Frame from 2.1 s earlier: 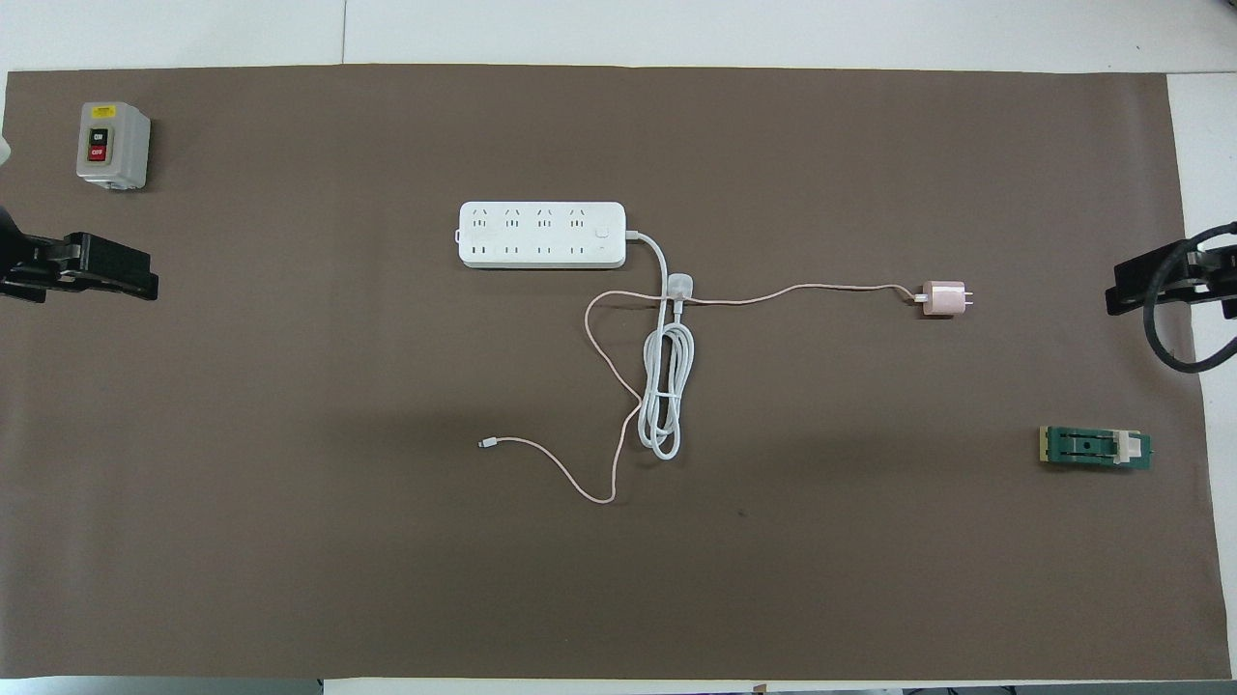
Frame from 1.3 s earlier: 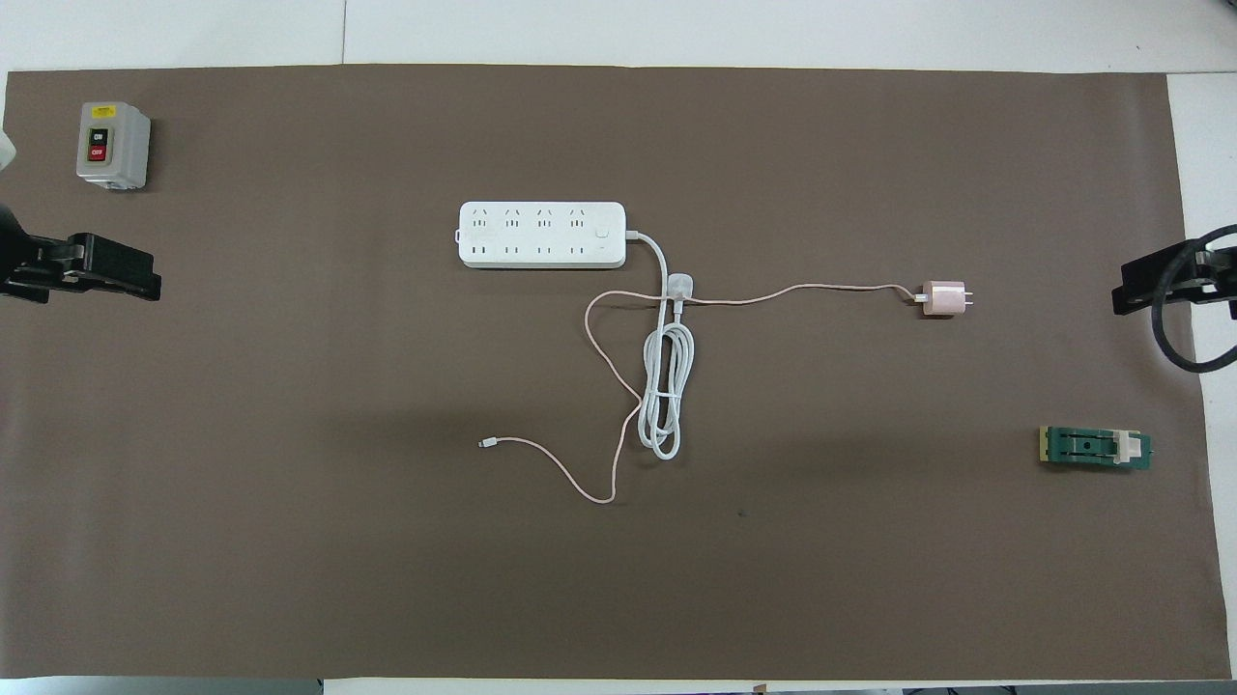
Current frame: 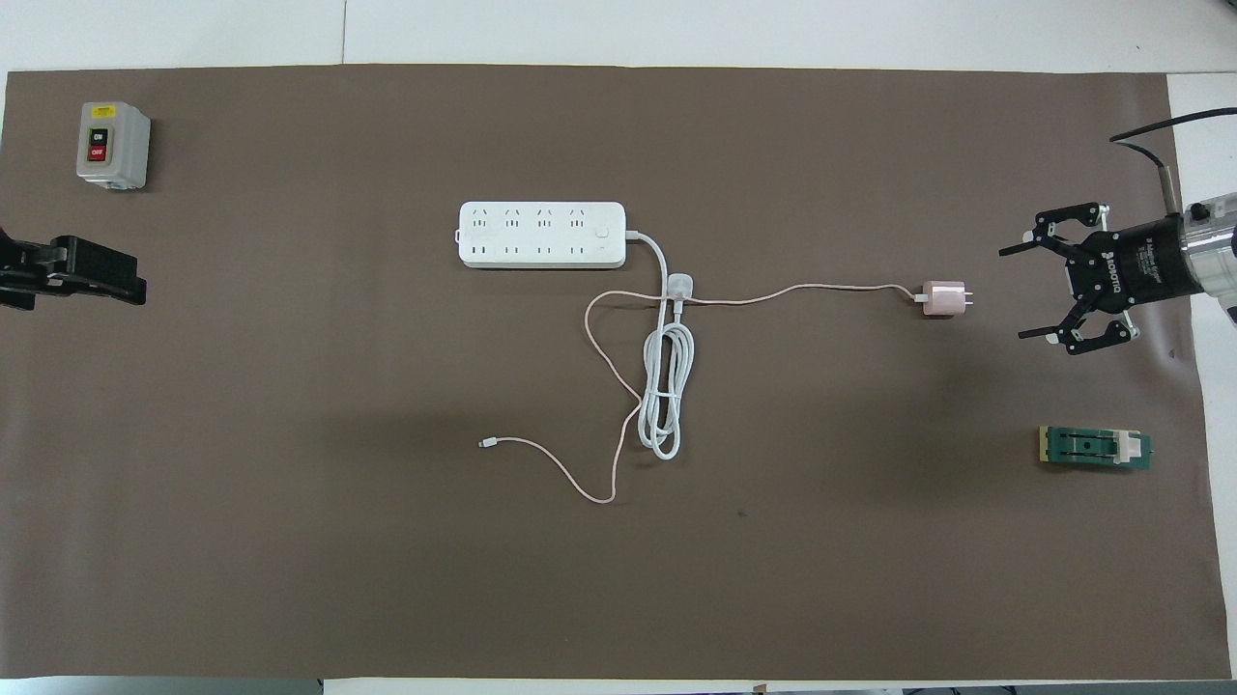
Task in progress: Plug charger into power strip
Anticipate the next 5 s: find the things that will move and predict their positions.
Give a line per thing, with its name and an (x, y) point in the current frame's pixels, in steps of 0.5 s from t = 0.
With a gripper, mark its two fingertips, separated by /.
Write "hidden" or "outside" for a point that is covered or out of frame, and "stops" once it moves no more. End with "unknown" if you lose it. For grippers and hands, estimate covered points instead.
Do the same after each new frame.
pink charger with cable: (943, 297) (943, 297) (943, 297) (943, 295) (933, 283) (892, 266) (804, 234) (647, 225) (573, 243) (535, 231) (525, 229)
robot's left gripper: (134, 292)/(29, 298) (123, 289)/(18, 297) (115, 279)/(8, 286) (203, 266)/(113, 274) (374, 253)/(319, 269) (437, 216)/(413, 234) (456, 205)/(444, 225) (476, 205)/(473, 226) (488, 201)/(497, 227) (476, 217)/(492, 239) (476, 213)/(491, 232)
robot's right gripper: (1024, 331)/(1004, 256) (980, 328)/(972, 260) (951, 326)/(947, 260) (942, 327)/(938, 267) (934, 305)/(933, 271) (887, 279)/(884, 244) (774, 247)/(770, 207) (633, 251)/(630, 210) (551, 271)/(549, 230) (541, 252)/(538, 210) (531, 250)/(528, 209)

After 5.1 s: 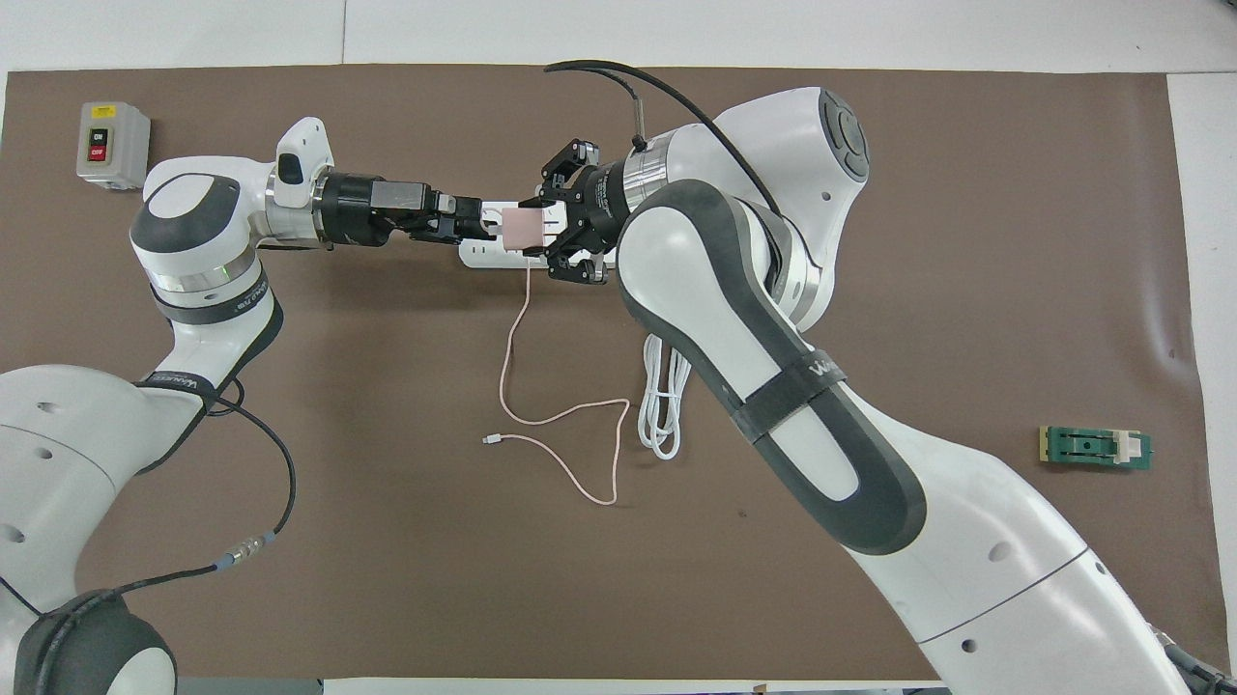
pink charger with cable: (522, 228) (520, 228) (519, 226) (518, 226) (518, 224) (507, 221) (428, 230) (349, 234) (320, 235) (305, 235) (275, 228)
robot's left gripper: (476, 208)/(492, 228) (480, 236)/(494, 254) (483, 217)/(500, 237) (494, 210)/(508, 231) (508, 209)/(515, 220) (510, 208)/(513, 214) (425, 215)/(416, 222) (354, 223)/(332, 226) (319, 229)/(295, 230) (314, 220)/(290, 221) (277, 210)/(251, 210)
robot's right gripper: (530, 250)/(527, 209) (528, 249)/(525, 207) (526, 248)/(524, 206) (526, 248)/(524, 206) (526, 247)/(524, 206) (525, 244)/(523, 199) (558, 240)/(559, 158) (735, 194)/(737, 110) (877, 226)/(847, 143) (1032, 232)/(957, 185) (1145, 224)/(1052, 212)

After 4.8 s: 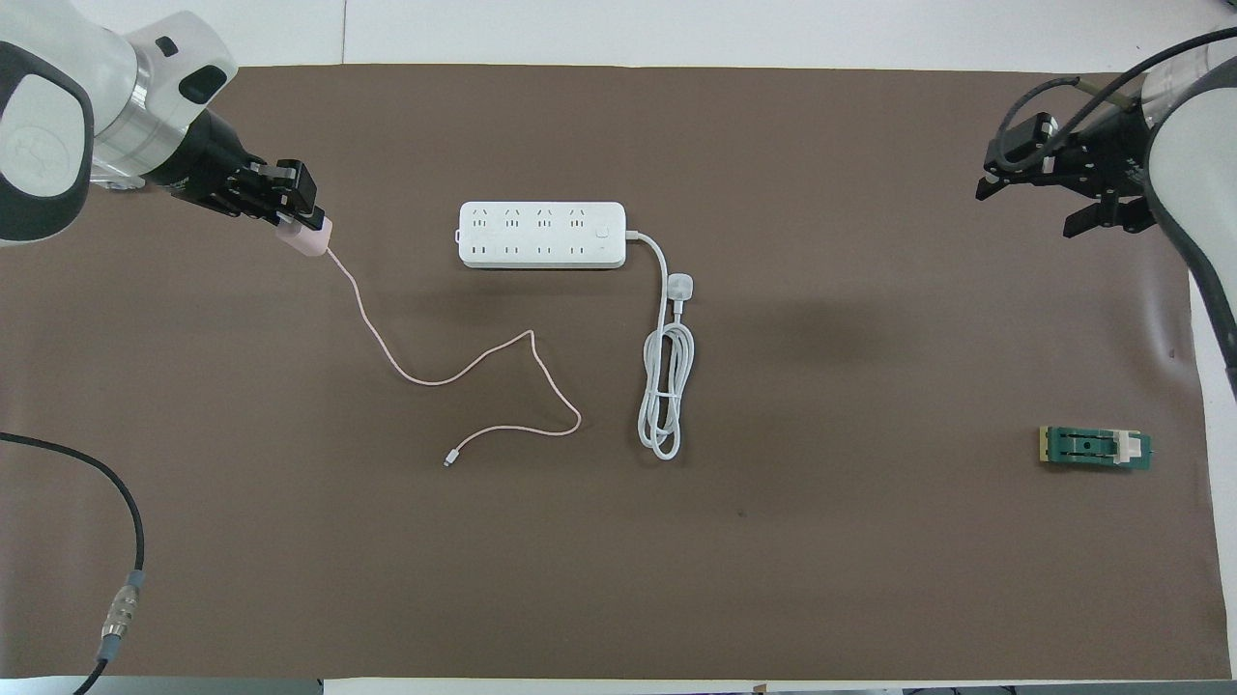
pink charger with cable: (303, 234) (237, 221) (221, 238) (197, 234) (208, 225) (273, 214) (369, 198) (434, 196) (458, 202) (462, 213) (469, 228)
robot's left gripper: (304, 220)/(279, 220) (249, 209)/(221, 208) (227, 225)/(197, 225) (202, 224)/(170, 223) (227, 201)/(196, 209) (322, 190)/(296, 205) (364, 187)/(350, 210) (423, 174)/(422, 198) (453, 191)/(454, 213) (455, 208)/(456, 230) (464, 220)/(464, 242)
robot's right gripper: (1105, 219)/(1018, 198) (1197, 265)/(1094, 257) (1233, 334)/(1121, 329) (1232, 329)/(1122, 324) (1235, 316)/(1126, 309) (1235, 317)/(1127, 311) (1232, 327)/(1122, 323) (1235, 322)/(1126, 318) (1216, 323)/(1106, 323) stops

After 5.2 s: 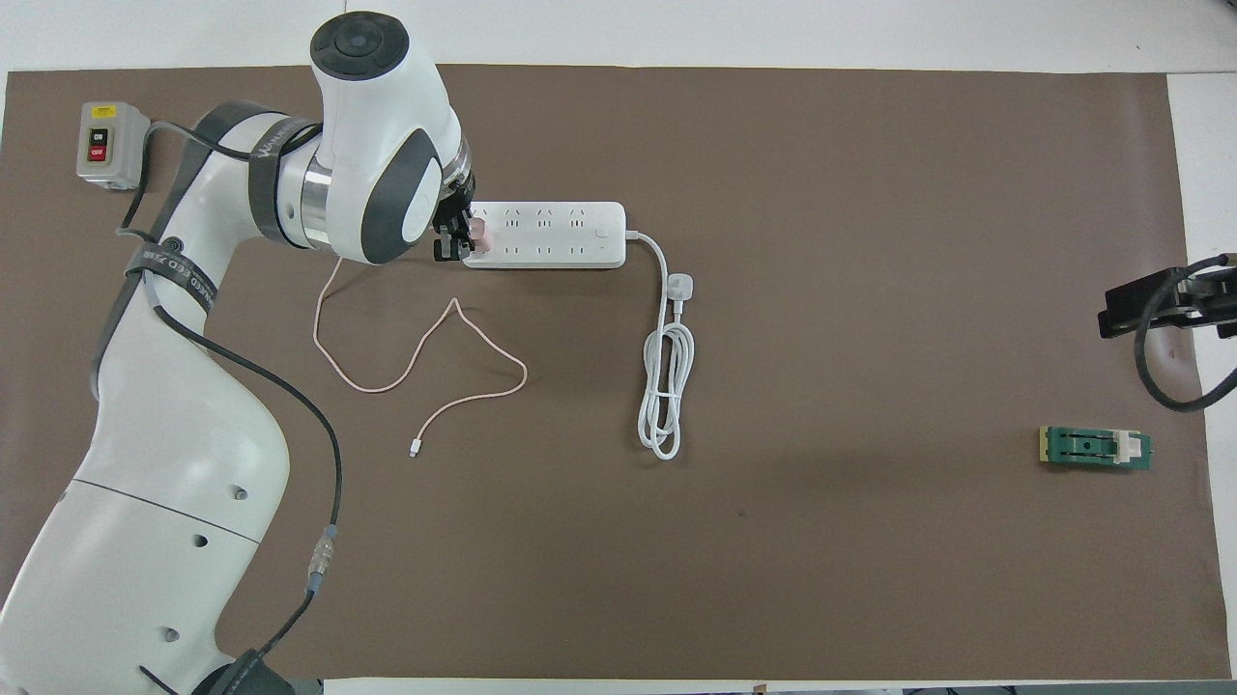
robot's left gripper: (464, 222)/(464, 244) (464, 230)/(464, 252) (464, 233)/(464, 254) (463, 227)/(463, 249) (464, 227)/(464, 249) (465, 228)/(465, 250) (465, 229)/(466, 251) (466, 229)/(466, 252) (468, 232)/(467, 255) (467, 228)/(467, 259) (466, 207)/(466, 275)

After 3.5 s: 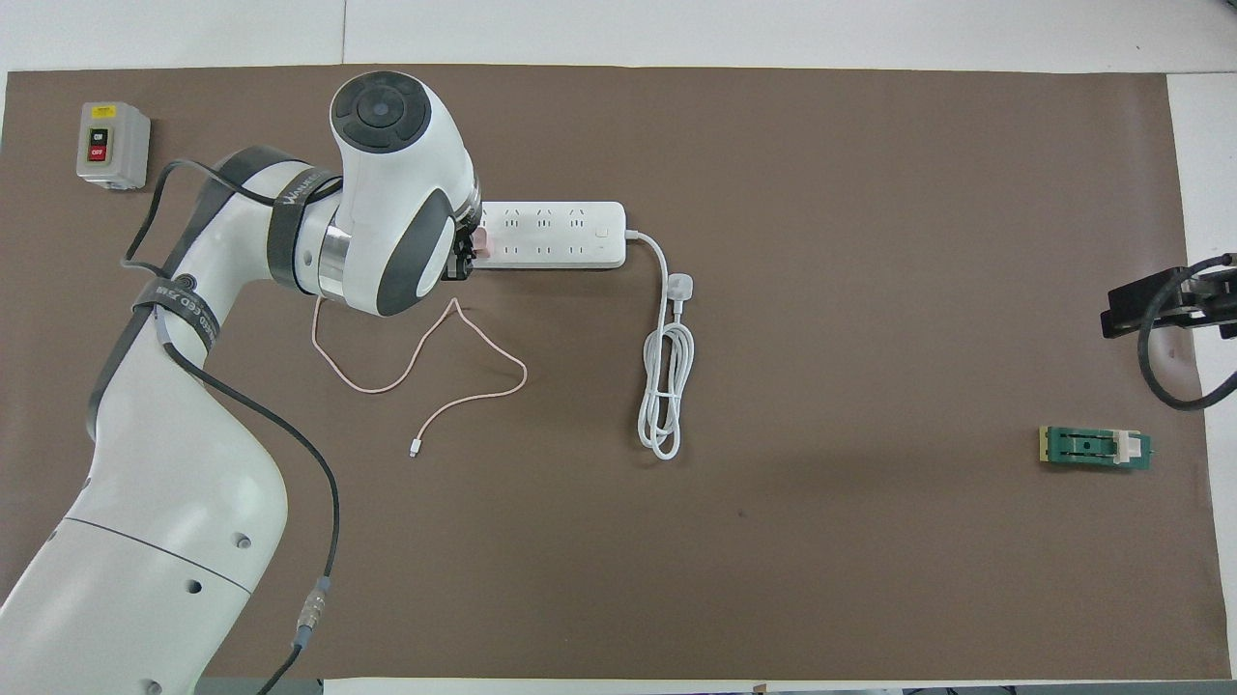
robot's left gripper: (466, 229)/(466, 252) (468, 232)/(467, 255) (467, 227)/(467, 259) (466, 207)/(466, 275) (466, 207)/(465, 274) (464, 205)/(462, 272) (464, 205)/(462, 272) (459, 200)/(449, 267) (459, 200)/(447, 267) (456, 199)/(441, 265) (373, 159)/(365, 234)

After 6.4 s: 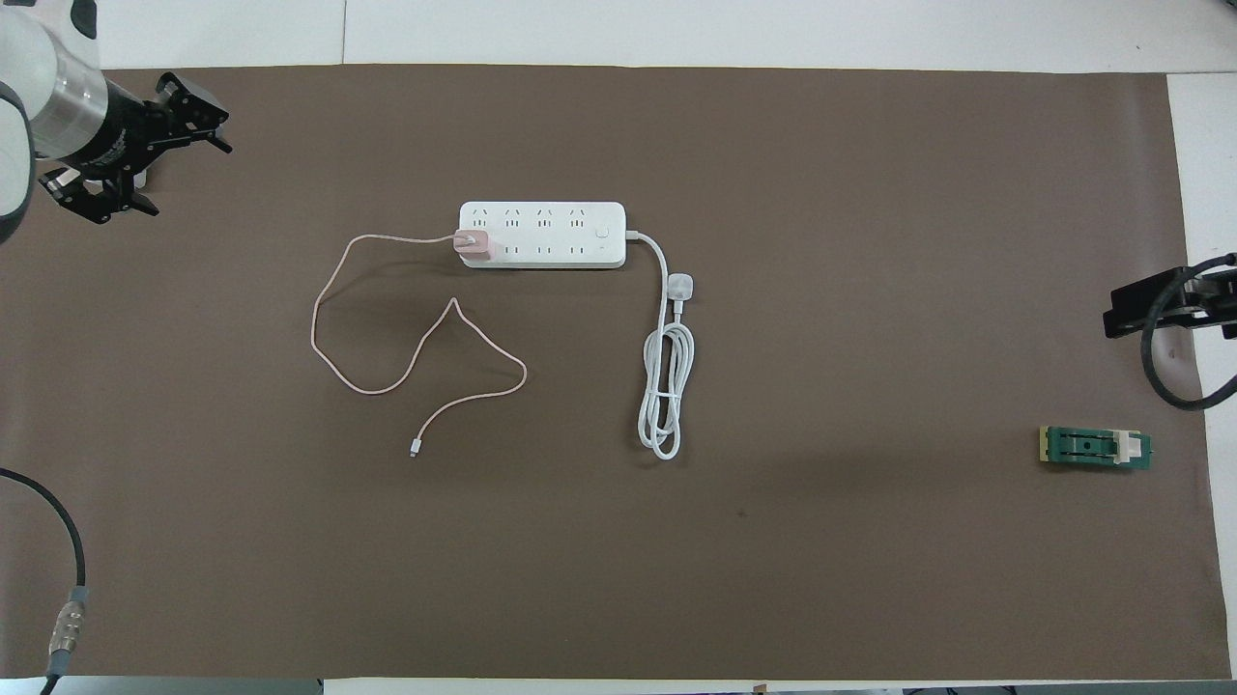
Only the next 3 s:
robot's left gripper: (207, 147)/(138, 203) (129, 196)/(35, 229) (98, 205)/outside (109, 245)/(7, 278) (138, 284)/(32, 299) (159, 303)/(53, 314) (157, 321)/(51, 328)

